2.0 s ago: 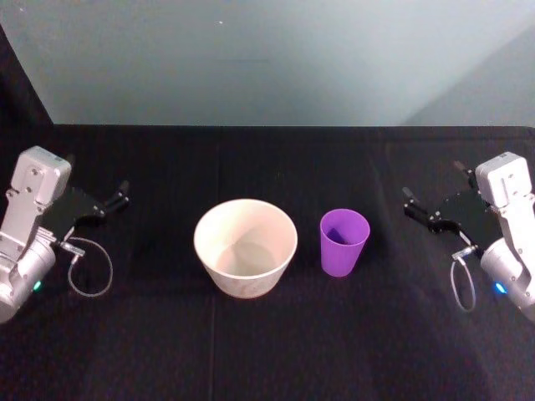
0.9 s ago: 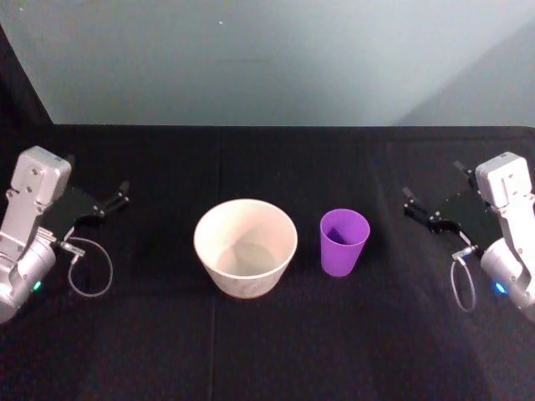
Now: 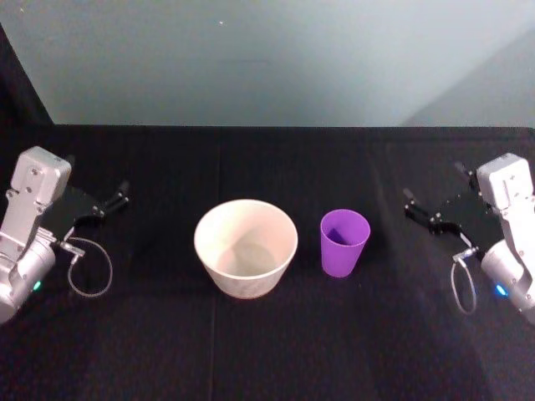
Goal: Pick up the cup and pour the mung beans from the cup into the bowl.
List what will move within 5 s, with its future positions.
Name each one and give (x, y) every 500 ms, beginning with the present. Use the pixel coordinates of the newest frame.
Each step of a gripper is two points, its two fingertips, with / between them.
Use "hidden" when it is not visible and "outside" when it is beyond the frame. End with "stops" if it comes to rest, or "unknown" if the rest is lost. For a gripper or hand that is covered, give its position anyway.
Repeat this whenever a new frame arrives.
purple plastic cup: (343, 241) (343, 241) (343, 241) (343, 241) (343, 241) (343, 237) (345, 216) (344, 189) stops
robot's right gripper: (408, 195)/(455, 170) (398, 239)/(444, 208) (357, 277)/(399, 242) (325, 264)/(366, 234) (314, 253)/(356, 227) (314, 249)/(349, 227) (318, 222)/(349, 202) (316, 195)/(348, 174) stops

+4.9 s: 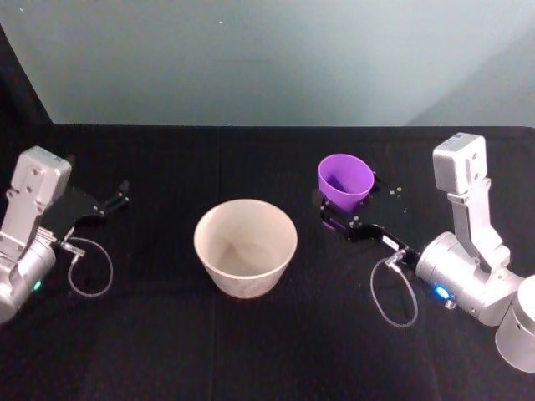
purple plastic cup: (344, 190) (344, 190) (344, 190) (344, 190) (344, 190) (344, 190) (344, 190) (340, 191) (321, 192) (304, 195) (290, 198)
green mung beans: hidden hidden hidden hidden hidden hidden hidden hidden (324, 203) hidden (297, 206)
robot's right gripper: (316, 197)/(347, 176) (316, 197)/(347, 176) (316, 197)/(347, 176) (316, 197)/(347, 176) (316, 197)/(347, 176) (316, 197)/(347, 176) (316, 197)/(347, 176) (316, 197)/(347, 176) (300, 208)/(329, 177) (291, 217)/(313, 179) (283, 218)/(297, 178)

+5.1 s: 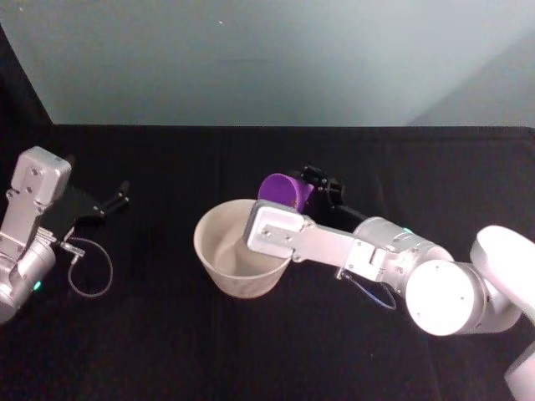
purple plastic cup: (288, 198) (283, 202) (277, 204) (273, 205) (271, 205) (268, 205) stops
green mung beans: (297, 206) hidden hidden hidden (267, 216) (263, 218) (259, 219) (255, 221) (252, 226) (249, 236) (249, 249)
robot's right gripper: (281, 218)/(293, 177) (275, 218)/(280, 177) (270, 222)/(268, 182) (268, 221)/(261, 183) (268, 222)/(259, 186) (265, 221)/(254, 184) (263, 221)/(252, 184) stops

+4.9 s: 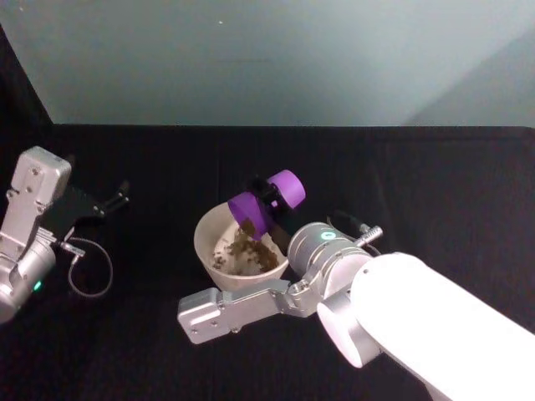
purple plastic cup: (265, 203) (264, 203) (261, 204) (267, 196) (288, 172) (313, 161) (334, 167) (341, 186) (342, 203) (340, 216) (338, 229)
green mung beans: (250, 247) (247, 254) (244, 258) stops
robot's right gripper: (266, 219)/(249, 185) (268, 219)/(247, 187) (265, 219)/(240, 190) (268, 212)/(251, 177) (282, 190)/(294, 149) (295, 176)/(324, 141) (310, 178)/(344, 154) (313, 193)/(345, 174) (315, 208)/(346, 190) (315, 221)/(344, 204) (310, 226)/(346, 205)

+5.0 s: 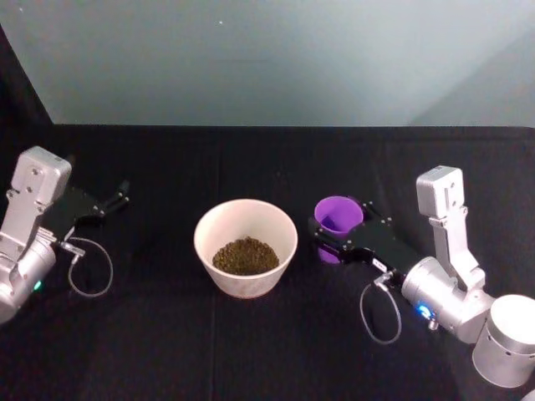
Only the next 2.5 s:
robot's right gripper: (310, 226)/(346, 205) (311, 221)/(352, 198) (356, 179)/(403, 157) (399, 205)/(447, 191) (400, 212)/(448, 199) (400, 213)/(447, 199)

